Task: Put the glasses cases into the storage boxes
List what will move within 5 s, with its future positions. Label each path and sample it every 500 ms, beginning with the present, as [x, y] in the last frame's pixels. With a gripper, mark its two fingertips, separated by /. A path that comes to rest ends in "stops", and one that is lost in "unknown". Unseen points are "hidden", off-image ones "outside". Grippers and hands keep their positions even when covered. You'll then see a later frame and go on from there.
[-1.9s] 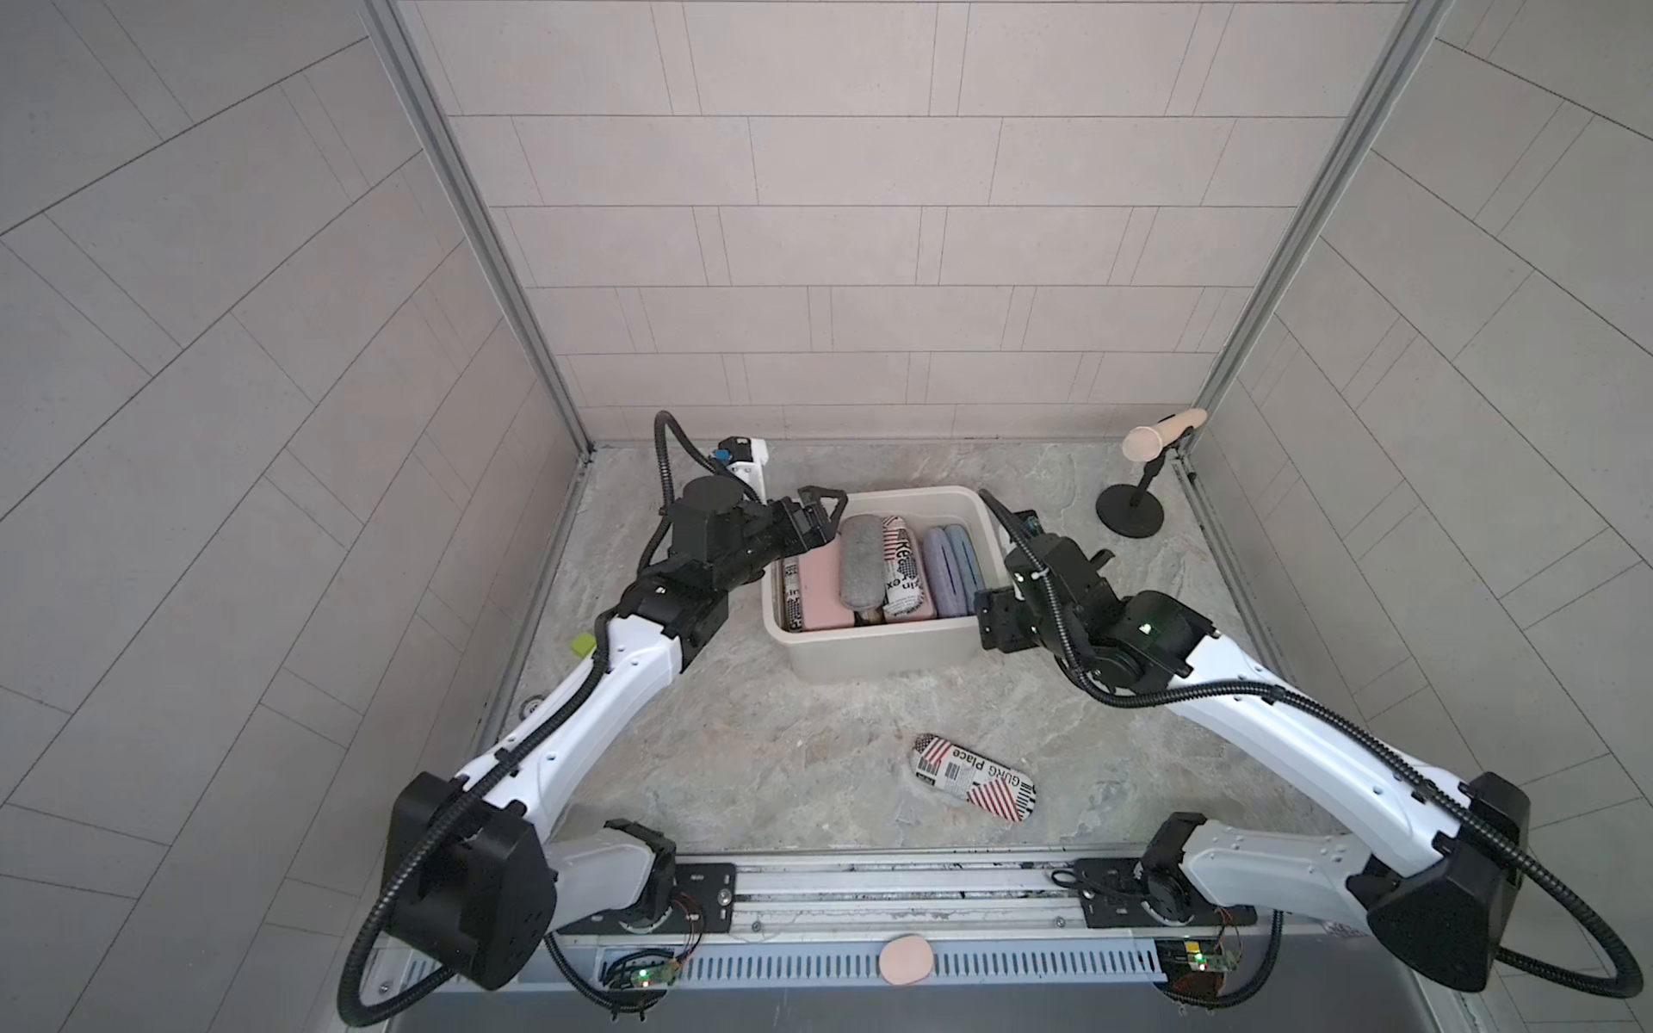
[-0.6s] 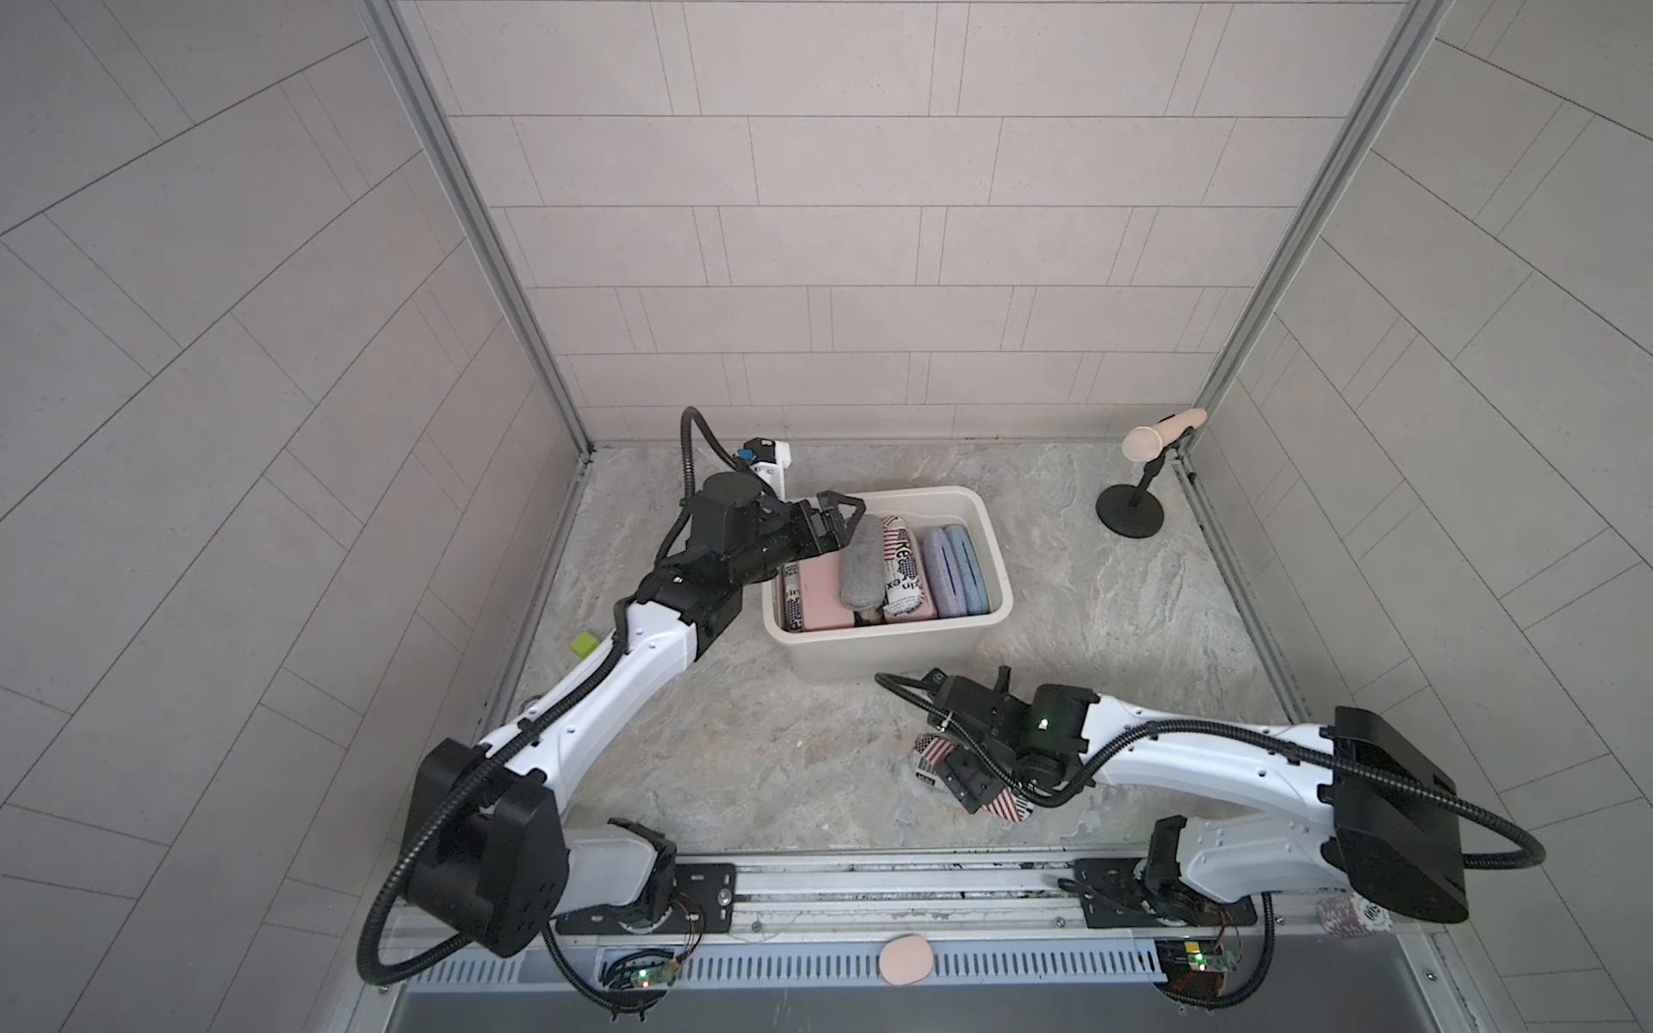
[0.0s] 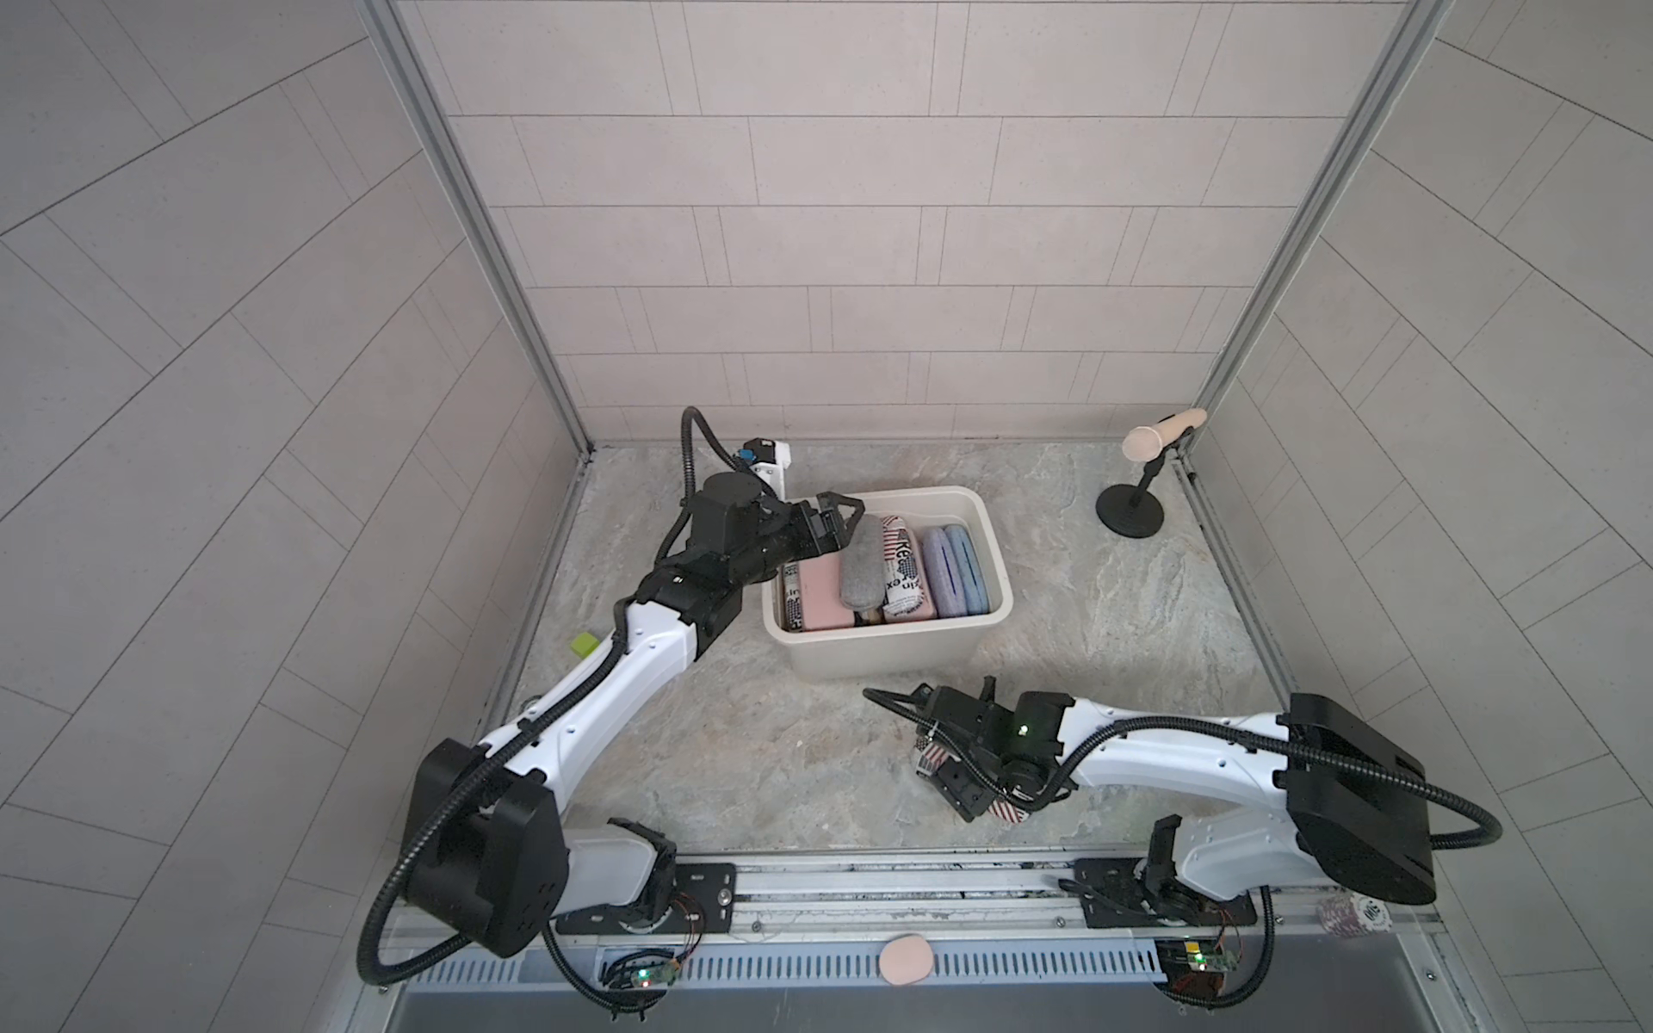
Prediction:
flag and newspaper print glasses case: [971, 777] [989, 752] [994, 752] [997, 752] [988, 718] [976, 677] [971, 633] [959, 594] [893, 554] [850, 558] [824, 563]
left gripper: [852, 537]/[863, 506] [850, 537]/[860, 506] [848, 537]/[859, 506] [847, 537]/[858, 506] [813, 531]/[813, 495] [770, 524]/[757, 480] [756, 522]/[741, 478] stops
right gripper: [958, 803]/[984, 757] [974, 767]/[1007, 739] [977, 767]/[1012, 739] [979, 767]/[1015, 739] [969, 734]/[1006, 704] [956, 692]/[994, 661] [951, 648]/[987, 617] [938, 610]/[977, 579] [875, 565]/[911, 537] [832, 560]/[870, 535] [811, 561]/[844, 533]

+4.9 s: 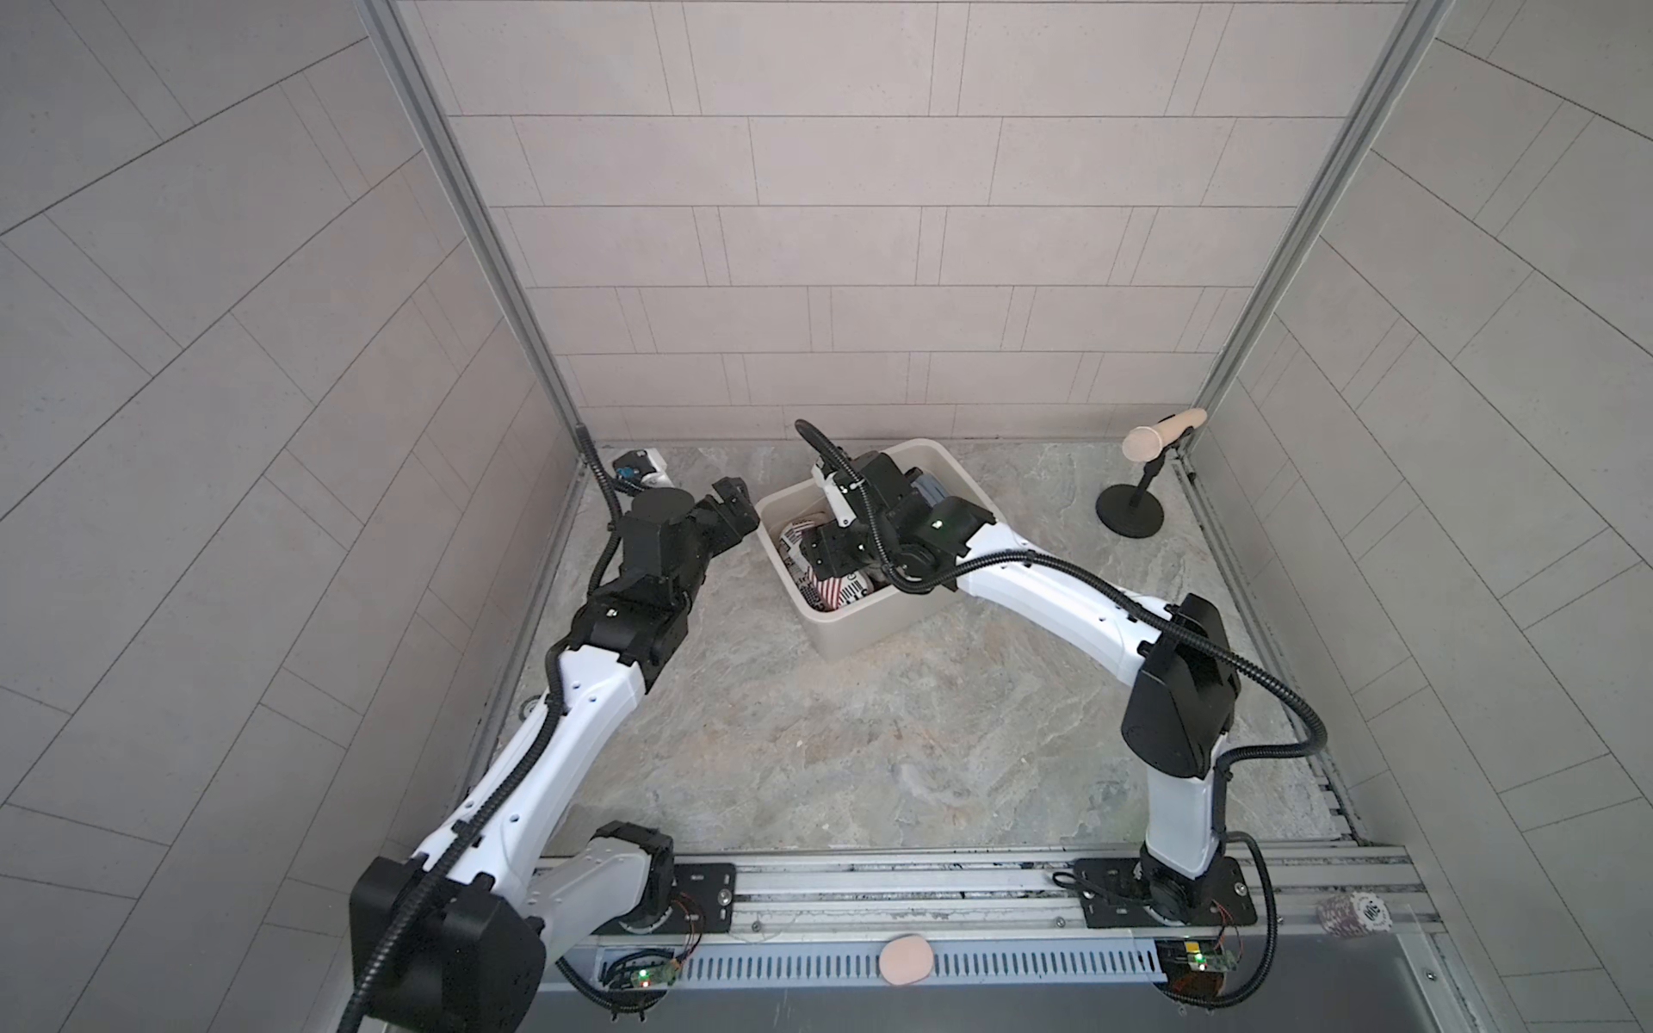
left gripper: [757, 522]/[741, 480] [762, 524]/[749, 483] [767, 527]/[757, 486] [773, 510]/[762, 469] [763, 546]/[752, 503] [748, 616]/[739, 570] [745, 637]/[741, 593] [739, 638]/[737, 596] [733, 628]/[730, 587] stops
right gripper: [803, 558]/[847, 532] [842, 576]/[829, 535] [948, 612]/[943, 568] [985, 627]/[970, 566] [1028, 631]/[1019, 568] [1065, 636]/[1069, 578] [1066, 650]/[1067, 598] [1074, 656]/[1074, 608] [1069, 650]/[1069, 605] [1062, 629]/[1063, 588] [1060, 619]/[1063, 580]

